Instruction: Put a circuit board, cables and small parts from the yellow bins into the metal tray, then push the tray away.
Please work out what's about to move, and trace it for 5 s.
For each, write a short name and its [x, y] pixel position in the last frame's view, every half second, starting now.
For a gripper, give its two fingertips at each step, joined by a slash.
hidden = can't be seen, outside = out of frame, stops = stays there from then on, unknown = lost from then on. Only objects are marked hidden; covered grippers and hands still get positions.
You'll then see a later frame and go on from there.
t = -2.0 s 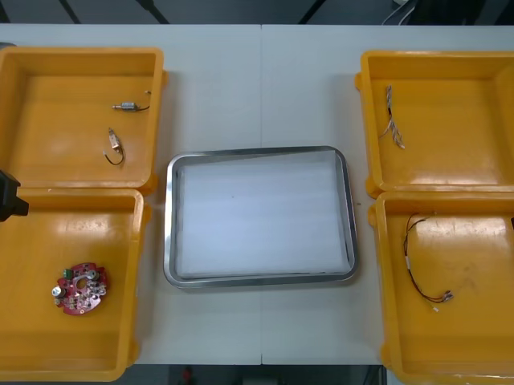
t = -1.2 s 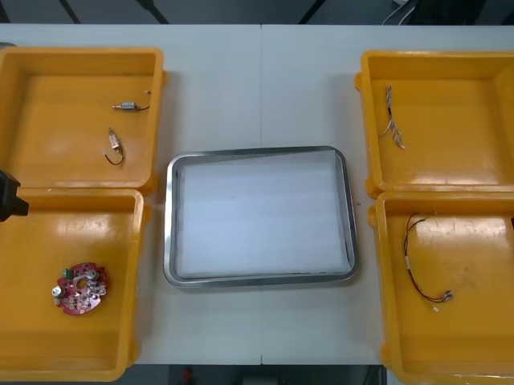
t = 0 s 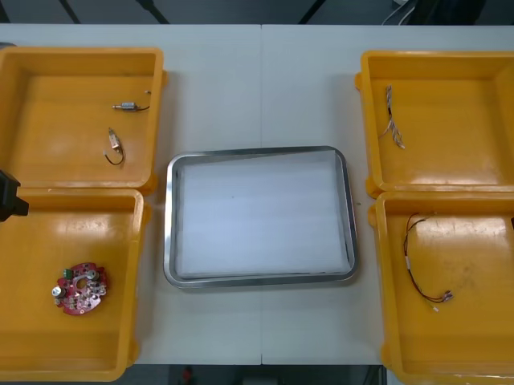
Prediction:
left gripper: [28, 204]/[27, 215] [28, 204]/[27, 215] [28, 204]/[27, 215] [28, 205]/[26, 216] [24, 211]/[21, 222] [15, 222]/[10, 232] [10, 243]/[9, 250] [26, 266]/[26, 272] [44, 283]/[44, 289] [52, 291]/[51, 297] [53, 290]/[52, 296]
right gripper: [512, 219]/[512, 229] [512, 219]/[512, 229] [512, 219]/[512, 229] [508, 221]/[511, 233] [483, 229]/[487, 239] [443, 239]/[449, 247] [415, 253]/[427, 258] [407, 262]/[424, 265] stops

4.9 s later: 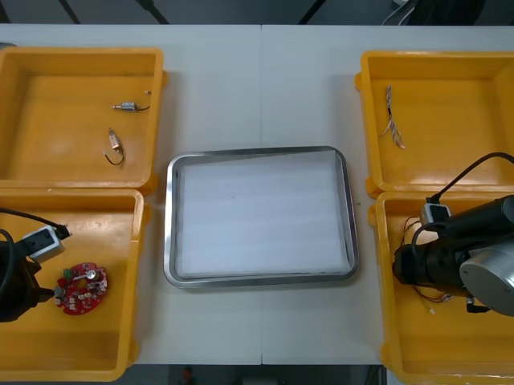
red round circuit board: [80, 289] [80, 289] [80, 289] [80, 289] [80, 289] [80, 289] [80, 288] [81, 288] [83, 290] [75, 285] [34, 269]
multicoloured cable: [419, 265] [419, 265] [422, 265] [452, 257] [487, 248] [508, 233] [488, 220] [482, 219] stops
left gripper: [53, 290]/[52, 296] [51, 290]/[50, 296] [51, 290]/[50, 295] [52, 286]/[56, 299] [53, 283]/[62, 302] [55, 283]/[64, 302] [58, 284]/[64, 301] [60, 286]/[65, 298] [65, 284]/[70, 295] [69, 280]/[73, 290] outside
right gripper: [404, 264]/[422, 266] [406, 264]/[420, 266] [411, 265]/[415, 266] [442, 254]/[447, 255] [478, 244]/[483, 244] [501, 236]/[507, 233] [483, 223]/[488, 219] [477, 224]/[483, 220] stops

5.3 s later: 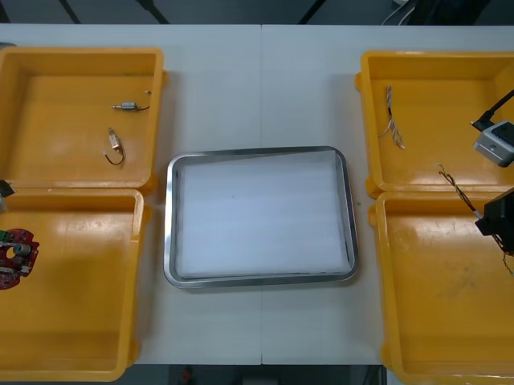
red round circuit board: [9, 259] [27, 231] [76, 201] [125, 197] [163, 211] [201, 225] [207, 234] [209, 240] stops
left gripper: outside outside [55, 203]/[59, 216] [106, 203]/[109, 215] [144, 216]/[148, 228] [183, 230]/[187, 240] [190, 239]/[193, 249] [191, 244]/[195, 255] [192, 241]/[198, 256] [190, 228]/[196, 249] [165, 198]/[168, 215]

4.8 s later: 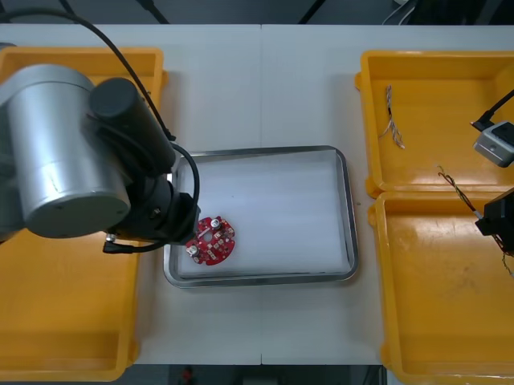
multicoloured cable: [482, 219] [475, 229] [404, 229] [333, 240] [311, 241] [301, 231] [298, 243] [294, 244] stops
left gripper: [184, 218]/[189, 240] [137, 167]/[137, 178] [100, 121]/[99, 133] [71, 90]/[73, 102] [84, 87]/[87, 98] [108, 101]/[103, 113] [120, 122]/[107, 129] [122, 134]/[107, 140] [123, 137]/[107, 142] [123, 138]/[109, 142] [120, 136]/[112, 139]
right gripper: [477, 224]/[483, 220] [470, 232]/[475, 228] [400, 235]/[404, 230] [334, 249]/[337, 244] [313, 249]/[313, 243] [304, 241]/[304, 236] [304, 257]/[303, 250] [307, 257]/[307, 241] [334, 223]/[342, 205] [395, 169]/[417, 159] [434, 141]/[470, 146]

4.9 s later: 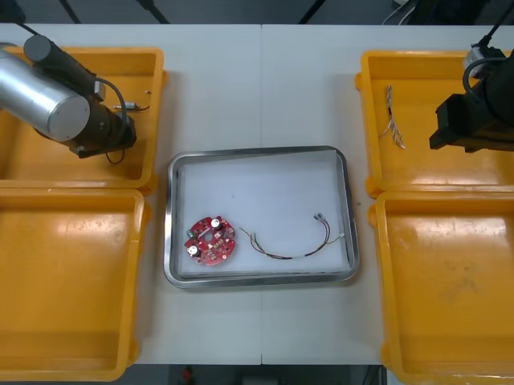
small metal part with black wire: [116, 144] [112, 140] [94, 119] [93, 115] [104, 124] [145, 136] [176, 163] [194, 180] [198, 192] hidden hidden
twisted grey-white cable: [391, 119] [391, 119] [391, 119] [391, 119] [391, 119] [391, 119] [392, 119] [404, 121] [435, 111] [449, 99] [443, 107]
left gripper: [121, 137]/[112, 140] [117, 132]/[109, 136] [100, 112]/[92, 115] [102, 107]/[92, 111] [113, 116]/[103, 119] [152, 129]/[142, 132] [183, 157]/[174, 160] [200, 174]/[192, 178] [204, 186]/[196, 189] [209, 191]/[201, 193] [200, 176]/[186, 181]
right gripper: [431, 147]/[468, 151] [443, 120]/[478, 125] [417, 113]/[447, 118] [397, 114]/[425, 119] [385, 117]/[409, 121] [384, 116]/[402, 119] [388, 115]/[396, 116] [400, 117]/[405, 115] [429, 107]/[434, 104] [442, 96]/[447, 92] [436, 104]/[441, 100]

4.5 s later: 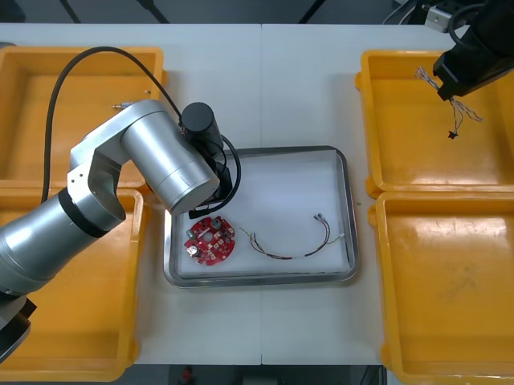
twisted grey-white cable: [449, 99] [443, 107] [438, 114] [415, 129] [368, 154] [320, 178] [287, 193] stops
left gripper: [209, 191]/[201, 193] [200, 176]/[186, 181] [190, 161]/[171, 169] [173, 139]/[151, 150] [143, 104]/[124, 123] [114, 70]/[97, 95] [96, 55]/[87, 86] [98, 75]/[92, 102] [113, 86]/[109, 106] [119, 97]/[115, 115] [126, 98]/[122, 115]
right gripper: [442, 96]/[447, 92] [436, 104]/[441, 100] [431, 111]/[435, 107] [409, 126]/[413, 122] [364, 153]/[366, 149] [319, 180]/[320, 175] [289, 197]/[288, 190] [296, 200]/[295, 181] [334, 173]/[336, 152] [407, 144]/[409, 128] [460, 157]/[459, 145]

